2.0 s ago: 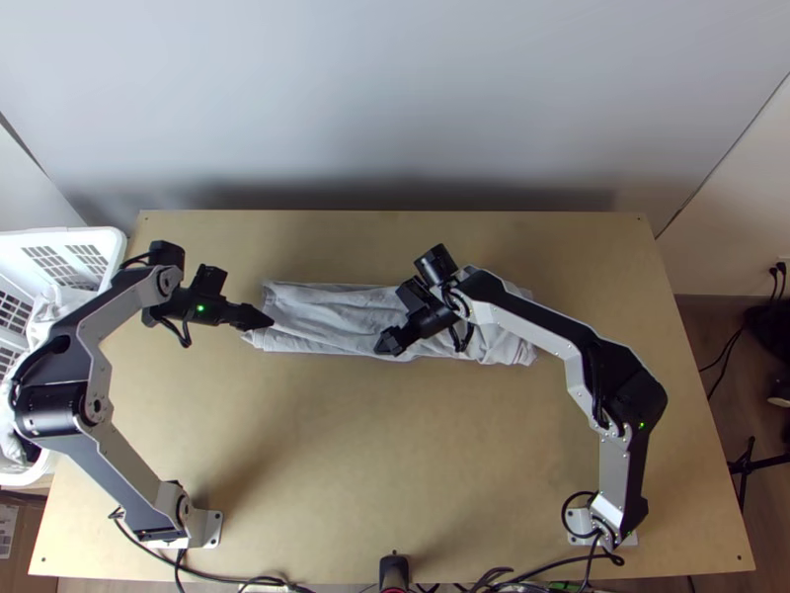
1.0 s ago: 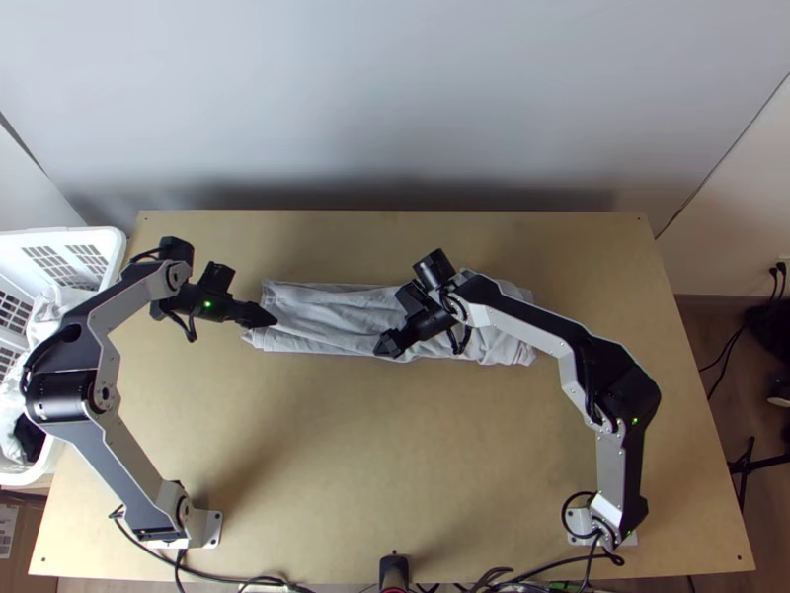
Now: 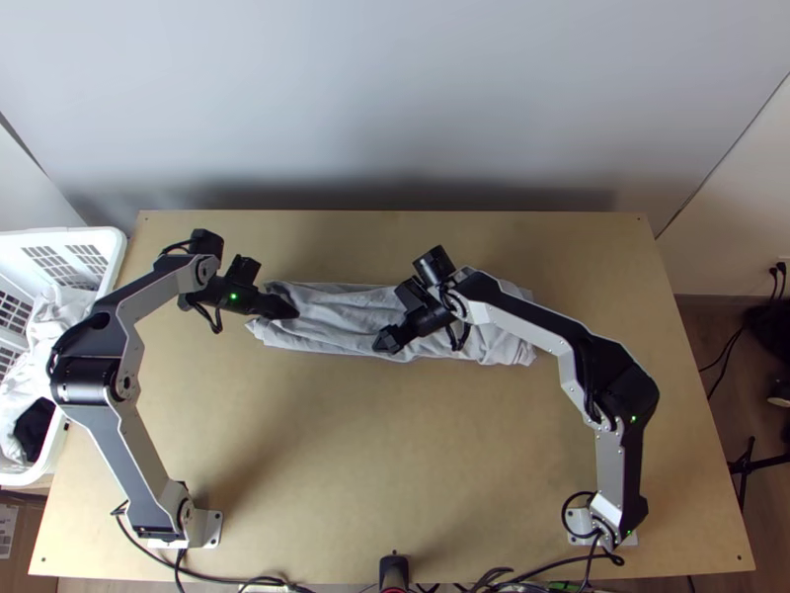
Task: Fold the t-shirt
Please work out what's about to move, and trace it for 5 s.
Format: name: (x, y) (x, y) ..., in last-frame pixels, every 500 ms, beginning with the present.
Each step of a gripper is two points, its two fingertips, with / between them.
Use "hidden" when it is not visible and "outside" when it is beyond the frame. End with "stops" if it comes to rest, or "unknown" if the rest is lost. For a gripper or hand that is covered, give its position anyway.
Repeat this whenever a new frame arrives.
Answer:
light grey t-shirt: (399, 320) (399, 318) (403, 316) (414, 313) (429, 310) (443, 310) (451, 312) (457, 315) (464, 317) stops
robot's left gripper: (286, 315)/(299, 318) (291, 311)/(291, 311) (300, 297)/(301, 297) (329, 292)/(330, 293) (362, 281)/(363, 282) (398, 281)/(399, 282) (428, 285)/(428, 286) (466, 283)/(467, 285) (487, 302)/(488, 303) (506, 321)/(507, 323) (506, 320)/(517, 349)
robot's right gripper: (367, 351)/(392, 334) (366, 350)/(392, 333) (368, 348)/(393, 332) (384, 323)/(411, 309) (412, 313)/(441, 301) (441, 305)/(473, 292) (464, 307)/(499, 294) (479, 301)/(515, 290) (487, 292)/(523, 283) (497, 286)/(535, 277) (508, 281)/(550, 270)

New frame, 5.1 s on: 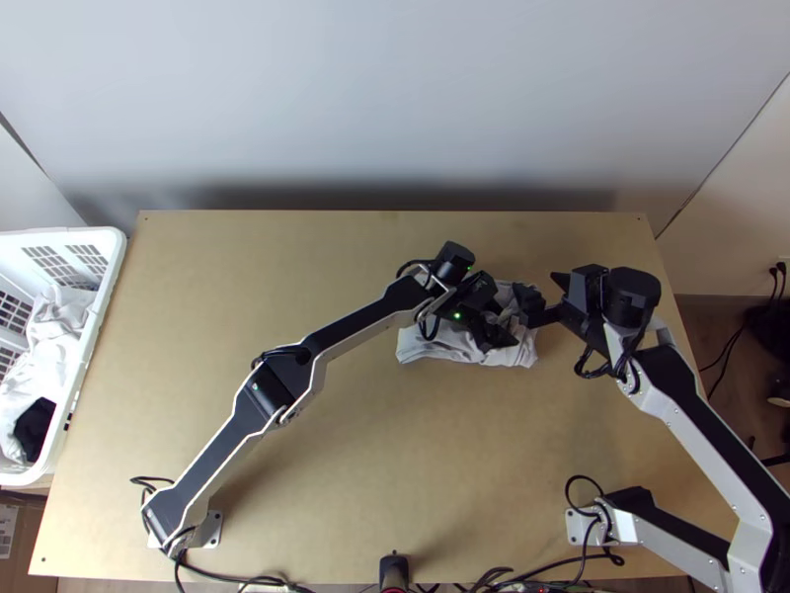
robot's left gripper: (506, 319)/(518, 348) (491, 270)/(507, 300) (422, 243)/(442, 273) (342, 208)/(369, 237) (325, 200)/(354, 228) (324, 194)/(353, 222) (304, 185)/(336, 211) (281, 188)/(316, 212) (275, 180)/(311, 206) (269, 166)/(306, 192) (272, 164)/(309, 191)
robot's right gripper: (506, 282)/(548, 271) (496, 288)/(537, 276) (441, 303)/(472, 293) (410, 325)/(436, 322) (452, 315)/(479, 322) (488, 323)/(519, 334) (446, 304)/(477, 299) (431, 324)/(459, 329) (445, 301)/(472, 306) (506, 297)/(532, 314) (528, 316)/(551, 338)

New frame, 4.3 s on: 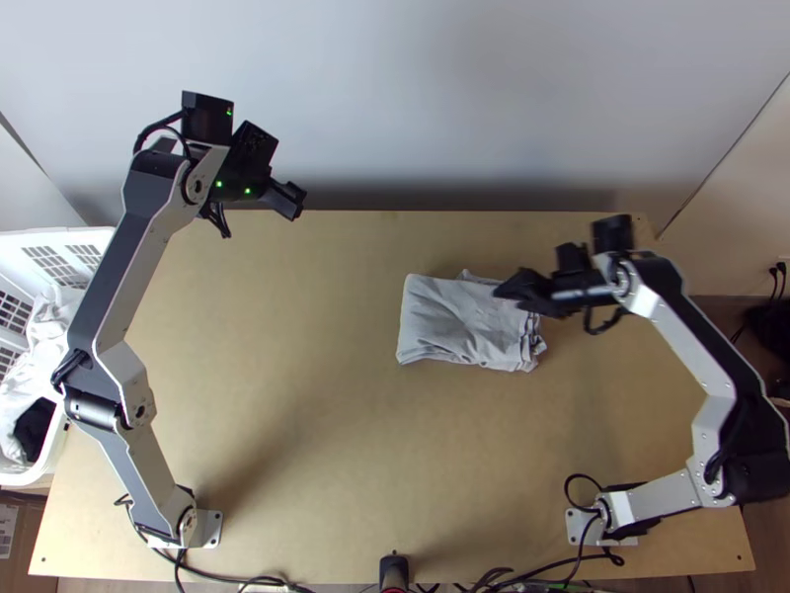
light grey t-shirt: (469, 322) (469, 322) (469, 322) (469, 322) (488, 303) (507, 285) (526, 266) (549, 262) (572, 259) (586, 257) (586, 257)
robot's left gripper: (270, 171)/(307, 197) (270, 165)/(307, 191) (278, 162)/(315, 190) (281, 163)/(318, 192) (285, 162)/(323, 191) (284, 160)/(322, 191) (279, 161)/(318, 191) (267, 157)/(307, 187) (260, 155)/(300, 184) (258, 167)/(299, 195) (247, 210)/(289, 238)
robot's right gripper: (486, 293)/(512, 306) (524, 309)/(548, 330) (517, 322)/(540, 342) (500, 317)/(522, 331) (516, 316)/(517, 316) (523, 288)/(524, 289) (565, 262)/(567, 262) (604, 265)/(606, 265) (630, 272)/(636, 275) (603, 234)/(644, 244) (553, 264)/(599, 261)

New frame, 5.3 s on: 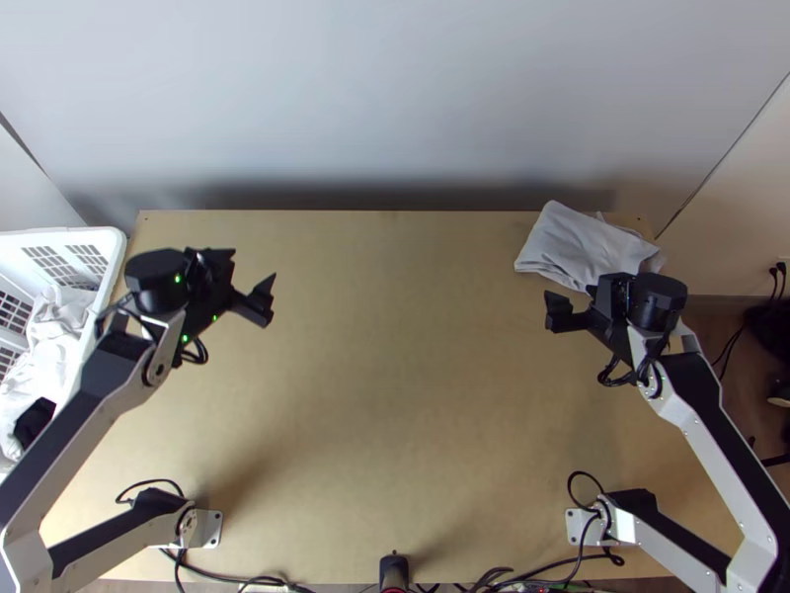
robot's left gripper: (235, 252)/(277, 277) (230, 260)/(273, 284) (216, 259)/(260, 282) (209, 264)/(253, 286) (202, 264)/(247, 285) (193, 261)/(239, 282) (191, 258)/(237, 279) (189, 261)/(236, 281) (190, 265)/(237, 286) (191, 275)/(238, 295) (183, 312)/(232, 329)
robot's right gripper: (539, 290)/(584, 283) (574, 243)/(617, 241) (591, 259)/(628, 264) (596, 248)/(635, 254) (545, 234)/(583, 233) (530, 251)/(566, 250) (539, 222)/(576, 221) (534, 217)/(569, 217) (527, 229)/(560, 230) (559, 201)/(599, 201) (557, 287)/(602, 278)

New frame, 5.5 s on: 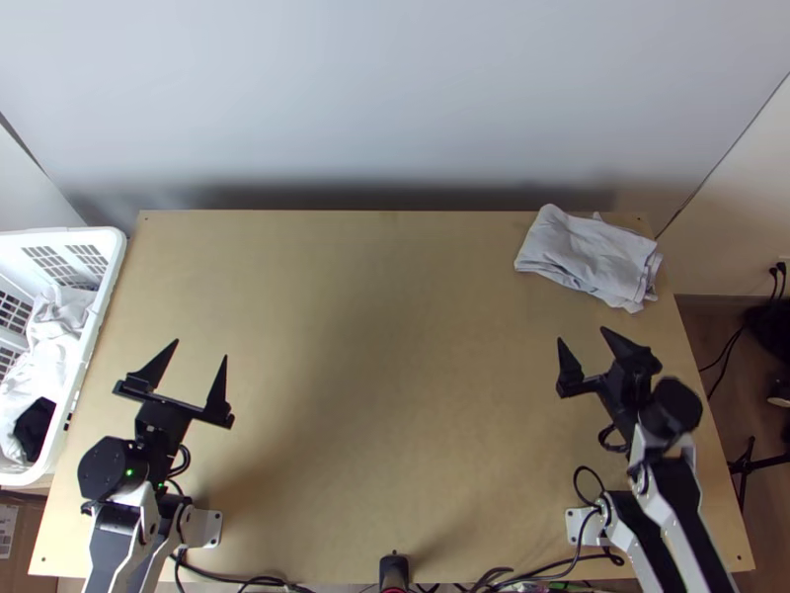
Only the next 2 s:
robot's left gripper: (181, 338)/(232, 357) (207, 352)/(251, 377) (234, 371)/(269, 404) (249, 384)/(278, 420) (228, 375)/(265, 404)
robot's right gripper: (552, 337)/(598, 324) (551, 363)/(598, 346) (550, 375)/(597, 358) stops

